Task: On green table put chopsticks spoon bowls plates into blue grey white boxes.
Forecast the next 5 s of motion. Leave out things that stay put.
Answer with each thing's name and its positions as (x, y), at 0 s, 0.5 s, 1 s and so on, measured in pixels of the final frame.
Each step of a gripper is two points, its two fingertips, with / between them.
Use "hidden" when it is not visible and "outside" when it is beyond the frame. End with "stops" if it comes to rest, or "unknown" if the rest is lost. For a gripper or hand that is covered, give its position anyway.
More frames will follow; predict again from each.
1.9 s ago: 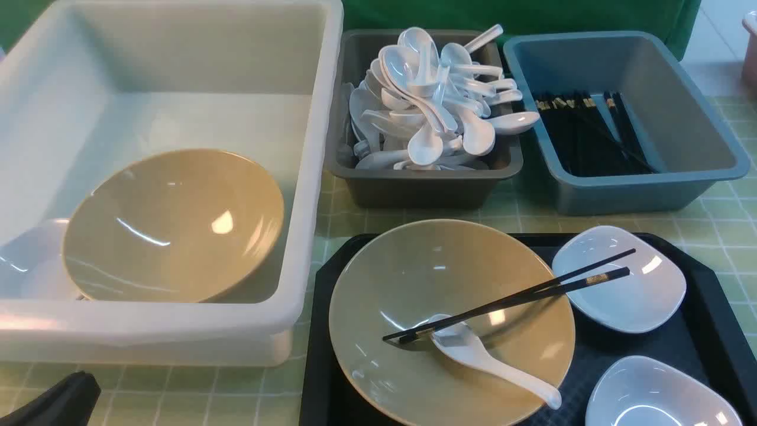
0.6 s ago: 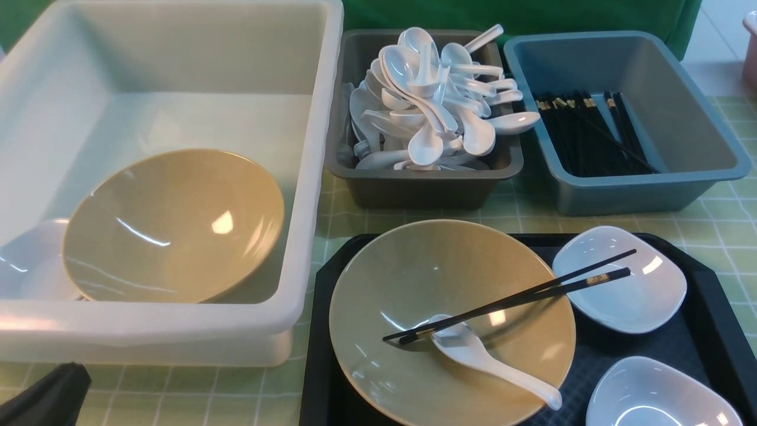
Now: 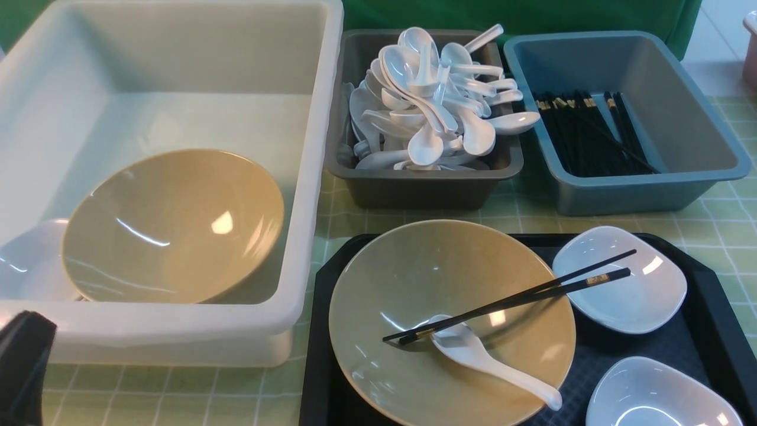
pair of black chopsticks: (511, 301) (511, 301) (511, 301) (511, 301) (512, 298) (514, 293) (510, 270) (572, 158) (644, 77) (622, 134) (632, 133)
robot's left gripper: (40, 324)/(40, 324) outside outside (144, 159)/(144, 159) (263, 232)/(263, 232) (260, 233)/(260, 233) (257, 233)/(257, 233) (305, 208)/(305, 208) (395, 182)/(395, 182) (397, 179)/(397, 179) (397, 195)/(397, 195)
robot's right gripper: outside outside outside (708, 186)/(727, 165) (529, 295)/(518, 245) (511, 331)/(499, 287) (514, 287)/(513, 281) (561, 131)/(565, 127) (636, 72)/(642, 71) (641, 80)/(668, 77) (721, 176)/outside

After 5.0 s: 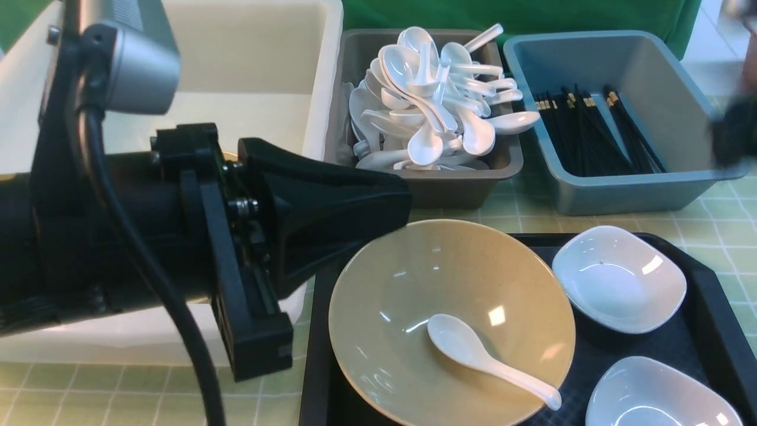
robot's left gripper: (397, 195)/(397, 195) (313, 189)/(313, 189) (268, 219)/(269, 219) (266, 164)/(266, 164) (266, 164)/(266, 164) (266, 165)/(266, 165) (266, 165)/(266, 165) (266, 170)/(266, 170) (262, 196)/(262, 196) (245, 233)/(245, 233) (243, 244)/(243, 245)
robot's right gripper: (721, 176)/outside (642, 284)/(678, 285) (653, 239)/(683, 232) (640, 260)/(667, 253) (644, 262)/(651, 260) (655, 207)/(658, 206) (646, 261)/(649, 260) (640, 269)/(656, 266) (612, 228)/(642, 216) (465, 393)/(487, 356) (488, 396)/(504, 371)

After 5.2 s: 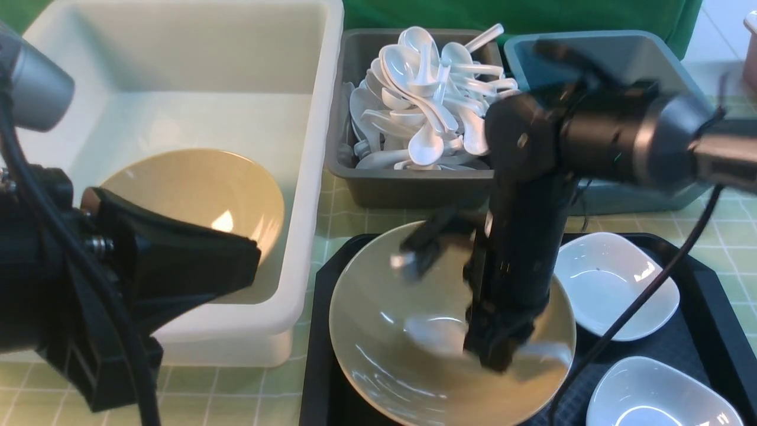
white soup spoon: (480, 342) (458, 215) (435, 87) (431, 65) stops
large tan bowl: (452, 323) (452, 323) (452, 323) (452, 323) (452, 323) (452, 323) (450, 317) (420, 281) (297, 233) (174, 185) (156, 192)
robot's left gripper: (244, 258)/(244, 258) (244, 300)/(244, 300) (246, 301)/(246, 301) (270, 192)/(270, 192) (389, 165)/(394, 167) (374, 204)/(413, 237) (382, 243)/(399, 260) (372, 165)/(374, 166) outside (47, 184)/(48, 183) (50, 197)/(52, 196)
robot's right gripper: (492, 367)/(499, 357) (447, 82)/(457, 77) (418, 60)/(445, 50) (501, 18)/outside (647, 220)/(653, 209) (700, 355)/(701, 352) (692, 373)/(693, 369) (613, 283)/(614, 277) (578, 210)/(581, 200) stops

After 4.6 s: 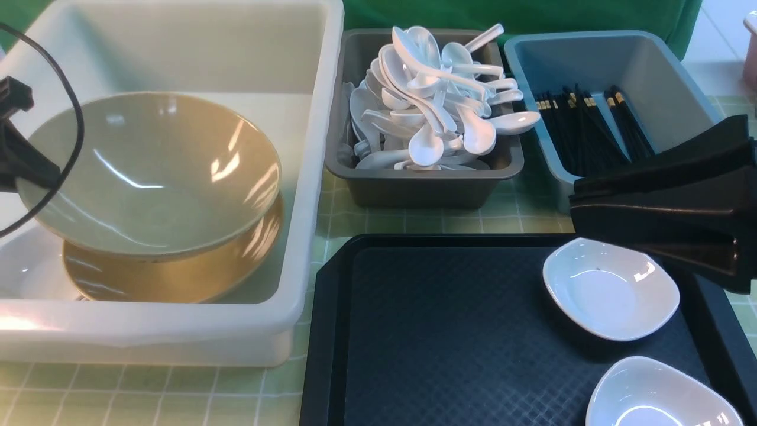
large tan bowl: (149, 175) (158, 197) (167, 215) (176, 218) stops
small white dish: (612, 286) (612, 286) (612, 286) (612, 286) (612, 286) (612, 286) (612, 286) (621, 295) (627, 302) (627, 302) (637, 303)
robot's left gripper: (49, 181)/(51, 180) (55, 198)/(56, 197) (62, 217)/(73, 210) outside/(42, 140) (363, 172)/(403, 170) (512, 261)/(550, 254) (542, 262)/(576, 261) (562, 278)/(565, 278) (548, 261)/(548, 261) (528, 286)/(544, 290) (560, 271)/(595, 279)
robot's right gripper: (578, 211)/(581, 198) (577, 212)/(581, 196) (577, 216)/(581, 198) (577, 218)/(582, 197) (632, 233)/(644, 214) (701, 228)/(717, 202) (710, 250)/(727, 221) (712, 255)/(729, 225) (712, 255)/(729, 225) (712, 256)/(729, 226) (713, 266)/(729, 235)

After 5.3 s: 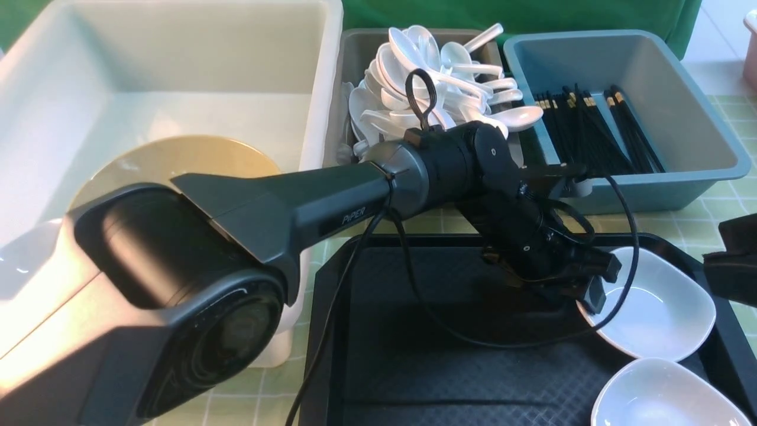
small white dish: (646, 304) (619, 274) (502, 165) (272, 117) (139, 181) (7, 245) (23, 262) (26, 265) (26, 265) hidden hidden
small white dish: (667, 415) (667, 415) (667, 415) (667, 415) (667, 415) (667, 415) (667, 415) (667, 415) (667, 415) (662, 406) (648, 360)
robot's left gripper: (565, 298)/(595, 304) (563, 268)/(564, 268) (460, 136)/(461, 136) (134, 113)/(136, 112) outside outside outside (85, 94)/(117, 84) (531, 329)/(562, 341) (597, 376)/(628, 385) (618, 402)/(623, 403)
robot's right gripper: (714, 275)/(730, 244) (715, 281)/(730, 250) (702, 259)/(717, 225) (508, 122)/(509, 119) (381, 172)/(382, 170) (381, 171)/(382, 168) (381, 173)/(382, 168) (591, 101)/(594, 96) outside outside outside

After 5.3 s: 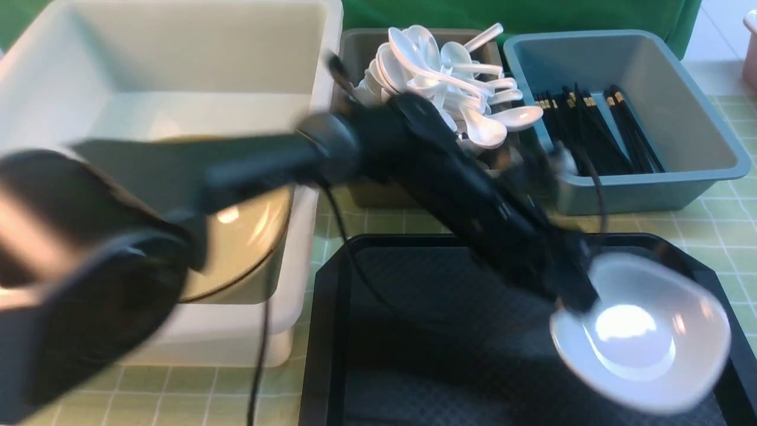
small white dish: (640, 333) (395, 94) (66, 158) (0, 222) (9, 250) (15, 256) (19, 257) stops
robot's left gripper: (586, 311)/(588, 311) (329, 61)/(330, 60) outside outside outside outside (73, 77)/(107, 58) (134, 136)/(134, 136) (9, 369)/(9, 369) (67, 358)/(67, 358) (92, 386)/(92, 386)
robot's right gripper: outside (624, 134)/(627, 119) (366, 230)/(367, 228) (358, 208)/(359, 206) (358, 218)/(360, 214) (378, 190)/(380, 185) (551, 86)/(554, 84) (697, 147)/(702, 144) (744, 342)/(751, 338) (741, 348)/(750, 344) (741, 348)/(751, 343)

